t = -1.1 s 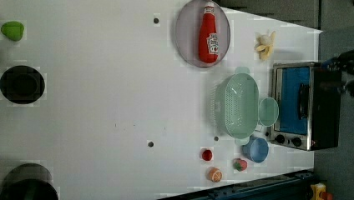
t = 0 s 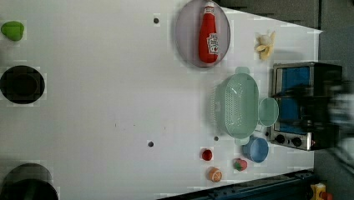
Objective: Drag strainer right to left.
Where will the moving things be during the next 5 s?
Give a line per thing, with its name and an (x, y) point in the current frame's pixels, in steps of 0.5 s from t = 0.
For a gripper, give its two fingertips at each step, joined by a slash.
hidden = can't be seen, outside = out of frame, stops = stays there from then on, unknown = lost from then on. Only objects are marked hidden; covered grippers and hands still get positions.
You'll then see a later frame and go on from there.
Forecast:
green oval strainer: (238, 106) (238, 106) (238, 106) (232, 106) (219, 106) (208, 106) (194, 105) (177, 108) (160, 106) (140, 111) (138, 106)
black robot gripper: (275, 95)/(278, 122) (229, 105)/(236, 127) (226, 92)/(227, 115) (220, 93)/(221, 118) (209, 94)/(211, 120) (195, 92)/(197, 118) (178, 90)/(179, 119) (159, 92)/(161, 122) (139, 89)/(141, 119) (122, 95)/(123, 122) (115, 92)/(116, 121)

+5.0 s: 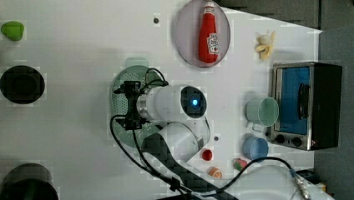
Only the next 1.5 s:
black robot gripper: (114, 92)/(115, 120) (156, 89)/(165, 118) (298, 57)/(301, 91) outside

